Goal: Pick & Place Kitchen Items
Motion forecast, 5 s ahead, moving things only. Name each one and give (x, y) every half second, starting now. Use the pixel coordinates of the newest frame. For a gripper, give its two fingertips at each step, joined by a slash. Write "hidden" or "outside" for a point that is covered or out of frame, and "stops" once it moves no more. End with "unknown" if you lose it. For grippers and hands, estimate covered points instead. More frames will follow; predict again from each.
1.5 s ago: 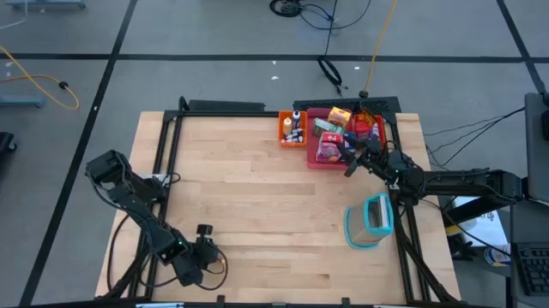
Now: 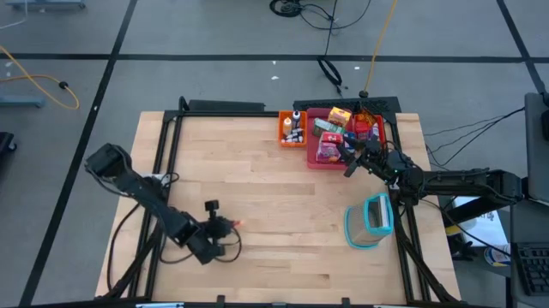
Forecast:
small red bottle: (234, 225) (254, 185) (271, 160) (284, 145) (295, 134) stops
robot's left gripper: (234, 224)/(234, 225) (261, 189)/(261, 190) (275, 147)/(275, 147) (286, 135)/(286, 136) (295, 132)/(295, 133) (292, 127)/(293, 129) (290, 124)/(293, 129) (284, 130)/(286, 136) (252, 151)/(254, 157) (228, 164)/(230, 170) (219, 170)/(220, 176)
robot's right gripper: (336, 145)/(342, 137) (336, 145)/(342, 137) (336, 145)/(342, 137) (336, 144)/(342, 137) (336, 146)/(342, 138) (336, 146)/(342, 138) (336, 146)/(342, 138) (336, 150)/(341, 141) (340, 154)/(345, 145) (345, 158)/(350, 149) (346, 163)/(350, 153)

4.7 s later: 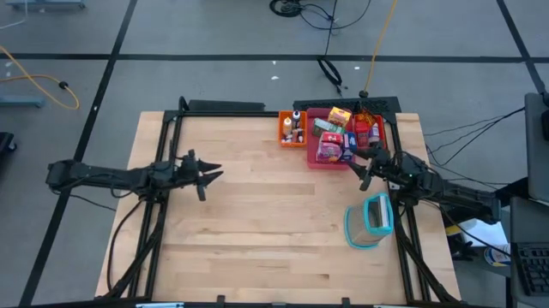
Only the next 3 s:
robot's right gripper: (346, 160)/(350, 151) (347, 162)/(350, 152) (346, 162)/(350, 153) (345, 172)/(347, 162) stops

